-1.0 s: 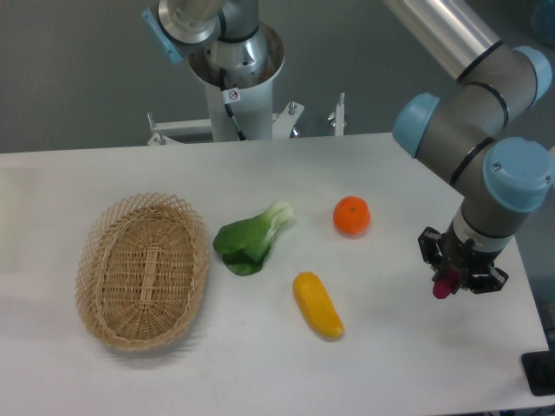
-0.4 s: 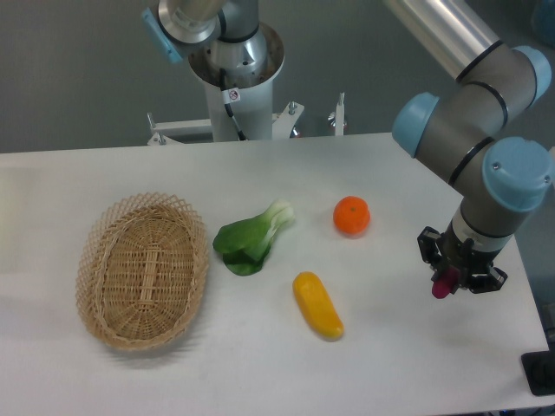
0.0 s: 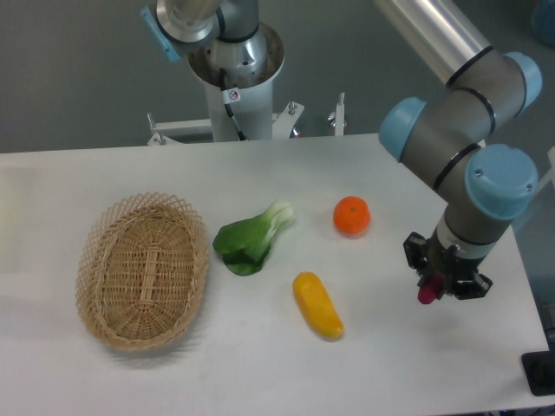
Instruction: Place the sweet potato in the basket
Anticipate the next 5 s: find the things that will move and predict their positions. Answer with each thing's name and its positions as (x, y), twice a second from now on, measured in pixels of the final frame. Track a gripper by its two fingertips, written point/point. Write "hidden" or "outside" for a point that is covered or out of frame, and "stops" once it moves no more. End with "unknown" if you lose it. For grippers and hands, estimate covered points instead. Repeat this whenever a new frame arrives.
purple sweet potato: (433, 287) (391, 301) (341, 304) (273, 286) (205, 268) (156, 256) (146, 260) (146, 266) stops
gripper: (438, 290)/(429, 285) (403, 304)/(395, 299) (337, 318)/(329, 313) (243, 314)/(237, 307) (168, 279)/(163, 270) (137, 262)/(132, 252) (136, 274)/(124, 253) (140, 289)/(118, 249) (195, 300)/(169, 263) (273, 327)/(237, 290) (386, 318)/(345, 283)

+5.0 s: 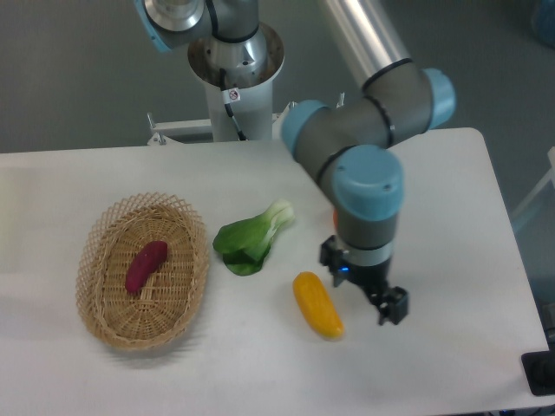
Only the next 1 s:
gripper: (386, 318)/(345, 283) (435, 304)/(394, 268) (444, 304)/(402, 268)

